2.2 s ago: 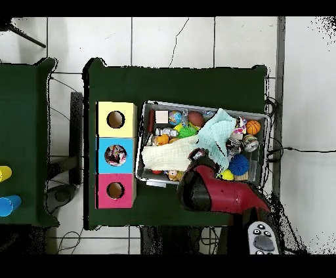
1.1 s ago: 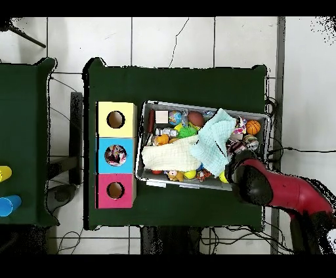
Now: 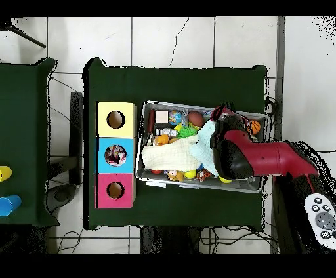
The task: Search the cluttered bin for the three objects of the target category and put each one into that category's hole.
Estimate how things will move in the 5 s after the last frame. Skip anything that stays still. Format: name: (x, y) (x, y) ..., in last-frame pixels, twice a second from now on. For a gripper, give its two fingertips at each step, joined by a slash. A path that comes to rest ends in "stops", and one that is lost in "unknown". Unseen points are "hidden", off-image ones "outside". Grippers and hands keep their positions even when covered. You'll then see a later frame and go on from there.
gripper: (231, 104)/(231, 104) (232, 102)/(232, 102) (244, 109)/(244, 109) (250, 119)/(250, 119) (242, 122)/(242, 122) (233, 122)/(233, 122) (228, 120)/(235, 124) (229, 117)/(237, 121) (244, 112)/(253, 117) (241, 117)/(249, 123) (224, 124)/(233, 128)

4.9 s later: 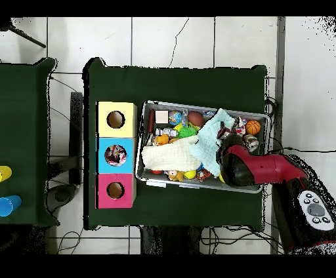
gripper: (227, 123)/(235, 127) (221, 125)/(229, 130) (232, 123)/(240, 128) (245, 122)/(253, 128) (229, 126)/(237, 131) (220, 131)/(228, 135) (232, 130)/(240, 135) (249, 130)/(257, 135) (247, 130)/(255, 136) (247, 128)/(255, 134) (249, 125)/(256, 131)

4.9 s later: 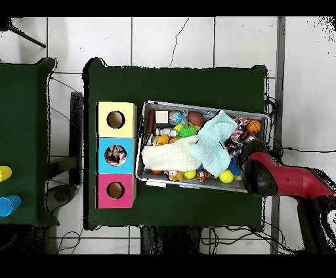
colorful patterned wrapper: (240, 126) (240, 126) (240, 126) (240, 126) (239, 125) (239, 123) (235, 115) (226, 113) (218, 113) (198, 118) (166, 131)
gripper: (249, 126)/(256, 131) (247, 124)/(254, 129) (242, 126)/(249, 131) (241, 125)/(248, 131) (242, 122)/(242, 122) (242, 121)/(242, 121) (241, 116)/(241, 116) (233, 115)/(233, 115) (225, 114)/(225, 114) (206, 120)/(206, 120) (169, 134)/(169, 134)

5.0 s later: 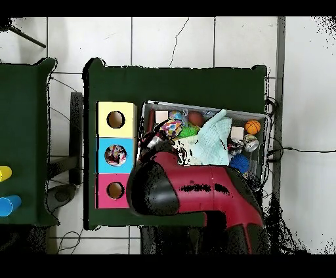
colorful patterned wrapper: (166, 131) (149, 143) (134, 154) (129, 160) (131, 161) (130, 157) (119, 150) (117, 148) (122, 148) (121, 144) (117, 143)
gripper: (169, 134)/(169, 134) (151, 145)/(151, 145) (137, 157)/(137, 157) (130, 165)/(130, 165) (135, 164)/(135, 164) (135, 159)/(135, 159) (122, 152)/(122, 152) (119, 150)/(119, 150) (126, 149)/(126, 149) (124, 143)/(124, 143) (120, 141)/(120, 141)

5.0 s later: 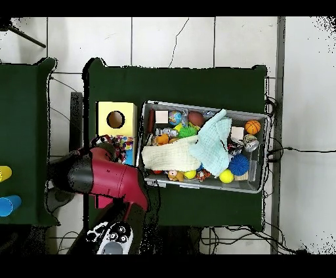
colorful patterned wrapper: (117, 143) (117, 143) (114, 145) (108, 153) (108, 157) (111, 159) (112, 156) (115, 153) stops
gripper: (120, 141)/(120, 141) (121, 142)/(121, 142) (118, 146)/(118, 146) (109, 158)/(109, 158) (110, 166)/(110, 166) (118, 167)/(118, 167) (126, 162)/(126, 162) (127, 158)/(127, 158) (127, 153)/(127, 153) (127, 149)/(127, 149) (122, 153)/(122, 153)

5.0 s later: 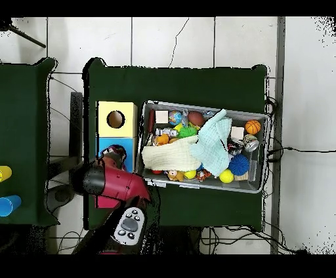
gripper: (122, 153)/(122, 153) (123, 157)/(123, 157) (126, 158)/(126, 158) (127, 155)/(127, 155) (127, 155)/(127, 155) (129, 145)/(134, 154) (131, 143)/(137, 153) (126, 150)/(127, 153) (118, 152)/(118, 152) (118, 152)/(118, 152) (121, 151)/(121, 151)

